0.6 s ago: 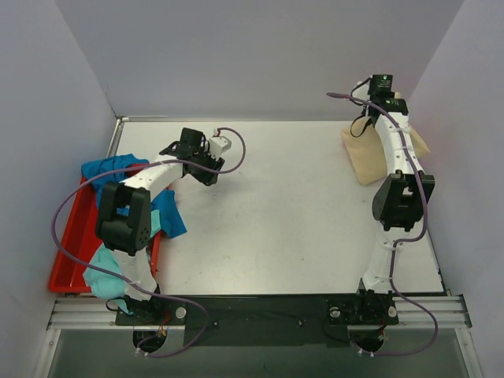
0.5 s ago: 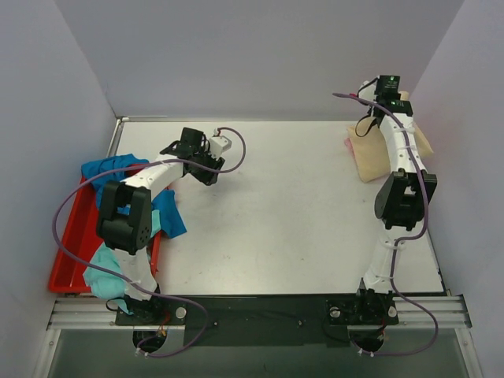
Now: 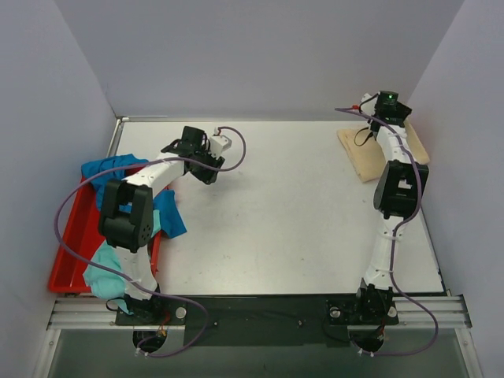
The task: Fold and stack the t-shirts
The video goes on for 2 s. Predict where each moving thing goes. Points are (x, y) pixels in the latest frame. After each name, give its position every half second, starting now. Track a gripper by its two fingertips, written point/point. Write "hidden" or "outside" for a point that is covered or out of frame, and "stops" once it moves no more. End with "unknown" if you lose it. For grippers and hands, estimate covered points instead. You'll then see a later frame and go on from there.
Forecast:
robot's left gripper: (207, 174)/(215, 180) (206, 175)/(214, 181) (187, 183)/(197, 192) (173, 215)/(185, 222) (168, 210)/(182, 215)
robot's right gripper: (402, 123)/(409, 112) (401, 116)/(422, 98) (331, 145)/(358, 134) (321, 205)/(347, 200) (335, 203)/(362, 205)

